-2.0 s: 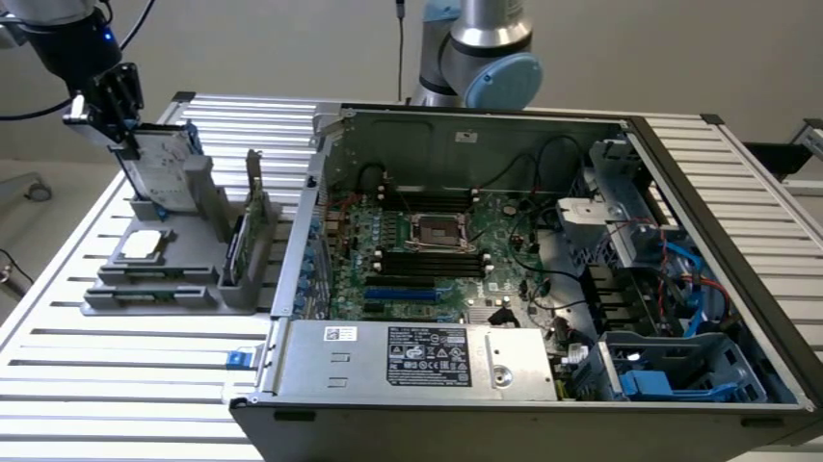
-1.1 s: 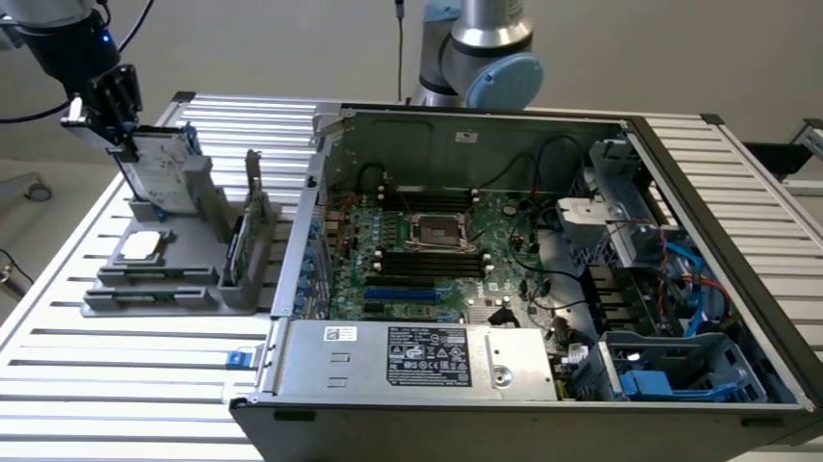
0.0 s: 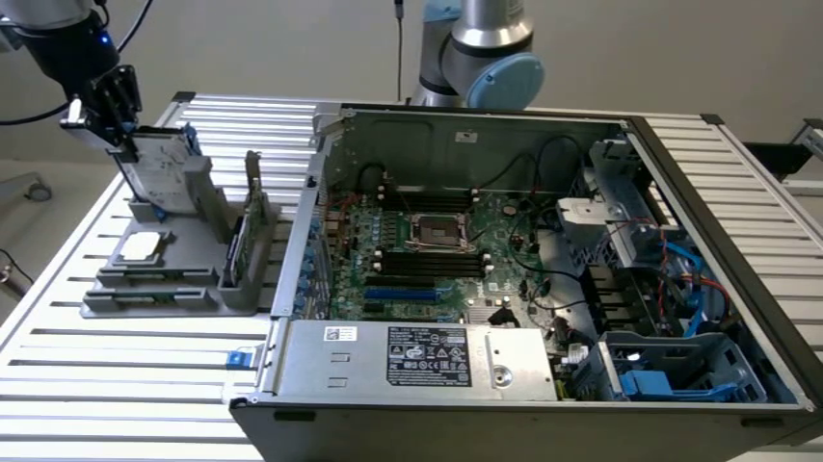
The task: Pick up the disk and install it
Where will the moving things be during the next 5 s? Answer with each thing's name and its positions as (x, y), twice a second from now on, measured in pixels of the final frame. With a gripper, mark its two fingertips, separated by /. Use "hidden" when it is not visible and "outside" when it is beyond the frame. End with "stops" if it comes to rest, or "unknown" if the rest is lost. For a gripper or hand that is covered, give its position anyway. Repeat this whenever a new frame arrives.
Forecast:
hard disk in blue caddy: (167, 173) (163, 163) (158, 152) (154, 142) (150, 130) (147, 115) (159, 102) (171, 86) (183, 69) (196, 57) (212, 51)
gripper: (140, 153)/(134, 164) (139, 151)/(133, 162) (133, 139)/(127, 150) (125, 124)/(119, 136) (119, 110)/(112, 121) (117, 94)/(109, 105) (126, 77)/(118, 88) (139, 62)/(132, 73) (151, 43)/(145, 54) (165, 26)/(158, 36) (182, 24)/(176, 34)

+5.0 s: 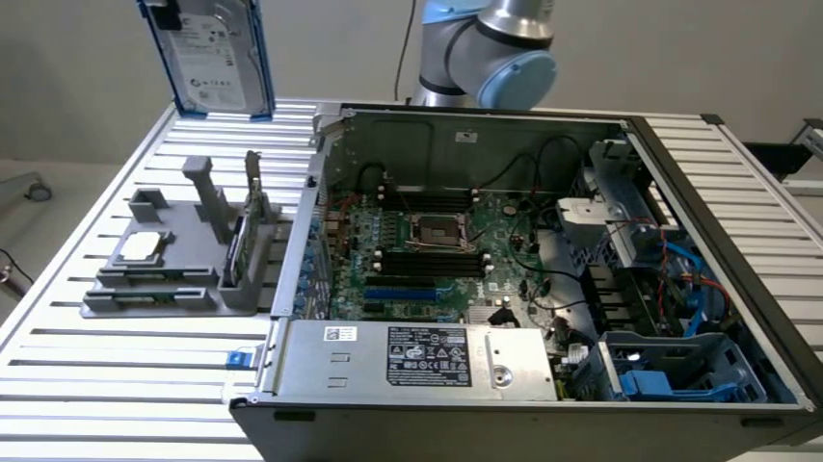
hard disk in blue caddy: (212, 51) (229, 51) (243, 53) (253, 58) (263, 62) (273, 67) (287, 74) (302, 80) (316, 87) (341, 91) (367, 94)
gripper: (182, 24)/(176, 34) (200, 24)/(194, 35) (215, 25)/(210, 36) (228, 27)/(224, 38) (241, 31)/(237, 43) (248, 38)/(243, 50) (248, 48)/(244, 61) (264, 54)/(260, 68) (287, 60)/(284, 74) (312, 63)/(310, 78) (338, 66)/(337, 82)

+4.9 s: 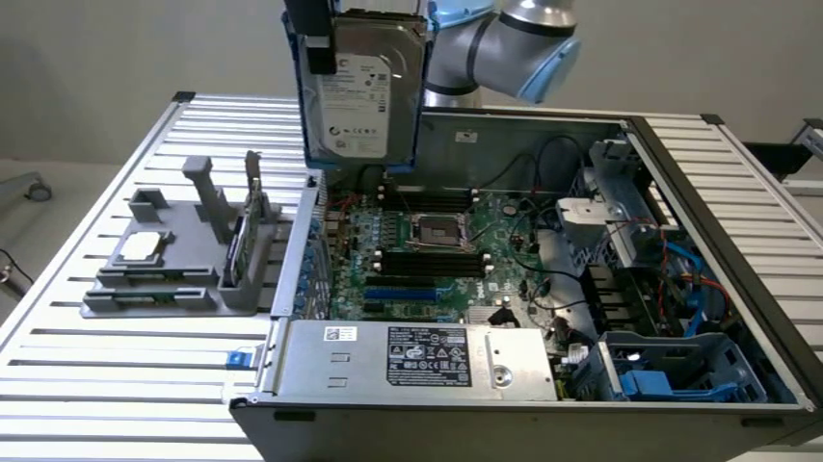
hard disk in blue caddy: (361, 94) (388, 96) (416, 98) (442, 101) (467, 107) (491, 113) (515, 122) (535, 128) (556, 137) (578, 145) (599, 154)
gripper: (333, 66)/(332, 81) (359, 68)/(359, 83) (386, 70)/(387, 86) (412, 73)/(414, 90) (437, 79)/(440, 96) (459, 86)/(463, 104) (480, 94)/(485, 112) (501, 101)/(507, 120) (523, 109)/(530, 129) (545, 118)/(552, 139) (565, 128)/(573, 149)

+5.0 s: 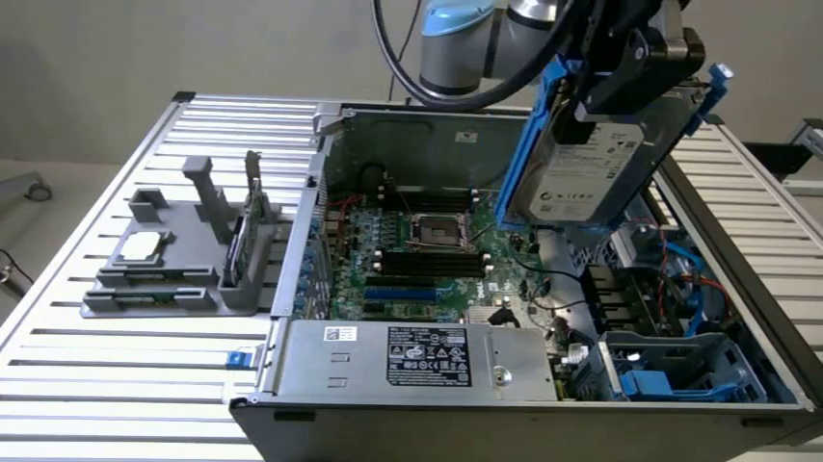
hard disk in blue caddy: (599, 154) (619, 165) (638, 176) (654, 190) (669, 206) (686, 224) (702, 238) (724, 255) (747, 271) (766, 285) (775, 295)
gripper: (565, 128)/(573, 149) (593, 143)/(604, 166) (608, 155)/(620, 179) (622, 168)/(635, 194) (636, 182)/(650, 210) (652, 198)/(667, 227) (670, 214)/(686, 246) (695, 231)/(713, 265) (730, 245)/(751, 281) (745, 258)/(767, 295) (741, 268)/(762, 303)

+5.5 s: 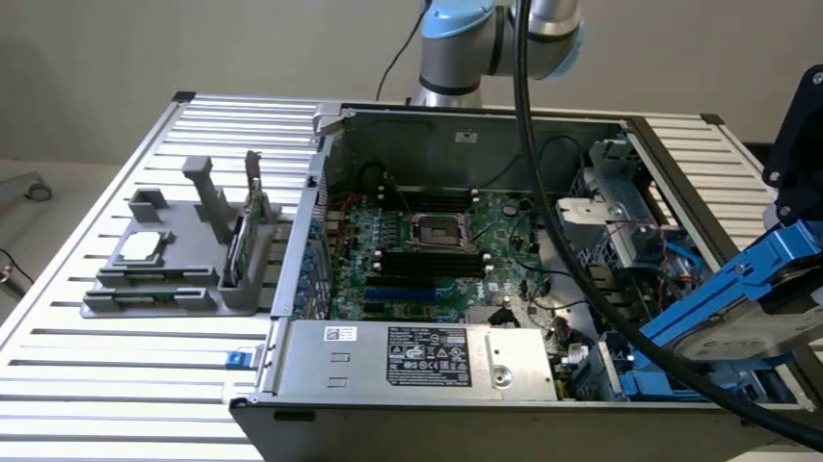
hard disk in blue caddy: (782, 305) (778, 309) (765, 299) (756, 289) (750, 280) (750, 280) (750, 280) (750, 280) (749, 281) (747, 285) (745, 287)
gripper: (753, 275)/(774, 310) (747, 277)/(767, 312) (738, 270)/(758, 303) (728, 258)/(746, 290) (723, 253)/(741, 284) (723, 253)/(741, 284) (724, 253)/(741, 284) (723, 253)/(741, 284) (723, 253)/(741, 284) (722, 258)/(740, 289) (720, 261)/(738, 291)

